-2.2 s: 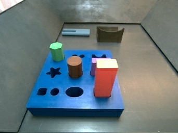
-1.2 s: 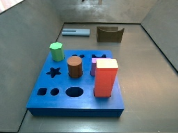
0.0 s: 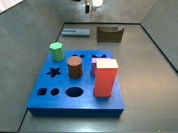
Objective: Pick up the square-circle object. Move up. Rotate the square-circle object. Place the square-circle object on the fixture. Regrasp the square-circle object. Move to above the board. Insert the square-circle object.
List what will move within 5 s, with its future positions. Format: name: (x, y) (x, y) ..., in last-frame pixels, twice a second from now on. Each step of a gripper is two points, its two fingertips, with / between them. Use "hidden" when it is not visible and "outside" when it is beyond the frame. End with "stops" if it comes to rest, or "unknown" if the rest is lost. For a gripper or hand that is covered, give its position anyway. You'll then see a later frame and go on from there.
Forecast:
light blue square-circle peg: (76, 32) (76, 32) (76, 32) (76, 32) (76, 32) (76, 32) (77, 33) (77, 34) (76, 27) (72, 19) (72, 16)
gripper: (93, 20)/(88, 14) (87, 29)/(86, 22) (86, 34)/(87, 27) (86, 36)/(86, 29) (86, 39)/(86, 32) (84, 38)/(85, 33) (85, 36)/(86, 33) (86, 37)/(86, 34) (86, 31)/(86, 28) (82, 23)/(82, 20) (80, 18)/(81, 15)

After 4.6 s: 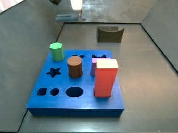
light blue square-circle peg: (71, 17) (72, 16) (74, 14) (76, 13) (79, 12) (80, 12) (80, 18) (80, 23) (81, 29) stops
gripper: (81, 21)/(81, 18) (79, 18)/(81, 15) (78, 18)/(82, 15) (77, 17)/(83, 15) (77, 17)/(84, 16) (77, 17)/(84, 16) (77, 23)/(83, 23) (77, 32)/(84, 32) (74, 32)/(88, 32) (73, 23)/(88, 22) (72, 16)/(88, 14)

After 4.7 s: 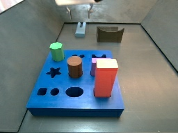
gripper: (73, 19)/(88, 18) (72, 18)/(88, 16) (73, 20)/(86, 15) (75, 20)/(84, 15) (78, 21)/(82, 15) (81, 21)/(79, 15) (84, 20)/(77, 15) (86, 19)/(75, 16) (87, 18)/(73, 17) (88, 17)/(72, 18) (88, 22)/(72, 22)

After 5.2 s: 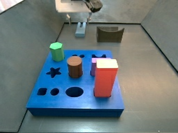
light blue square-circle peg: (81, 30) (80, 30) (80, 27) (80, 19) (80, 10) (79, 1) (81, 1) (89, 3) (95, 4) (103, 3) (110, 4)
gripper: (87, 25)/(72, 26) (87, 33)/(73, 33) (84, 32)/(77, 32) (84, 24)/(77, 24) (84, 15)/(77, 15) (84, 2)/(76, 3) (86, 4)/(78, 4) (94, 7)/(85, 6) (100, 8)/(91, 7) (109, 7)/(100, 6) (116, 6)/(107, 6)

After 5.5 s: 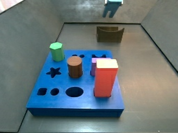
light blue square-circle peg: (112, 8) (112, 9) (111, 21) (110, 28) (110, 30) stops
gripper: (119, 6)/(110, 6) (120, 5)/(110, 5) (117, 19)/(108, 19) (119, 29)/(104, 28) (124, 18)/(104, 18) (126, 4)/(105, 4) (115, 4)/(94, 3) (103, 4)/(82, 3) (96, 26)/(78, 23) (95, 31)/(80, 25) (93, 32)/(83, 21)

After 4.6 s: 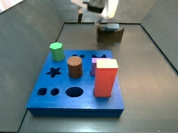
gripper: (94, 31)/(81, 24) (93, 32)/(83, 21) (91, 32)/(87, 17) (88, 32)/(89, 14) (86, 32)/(89, 14) (87, 32)/(88, 14) (93, 32)/(93, 13) (100, 32)/(101, 14) (105, 32)/(106, 14) (110, 32)/(110, 14) (110, 25)/(111, 17)

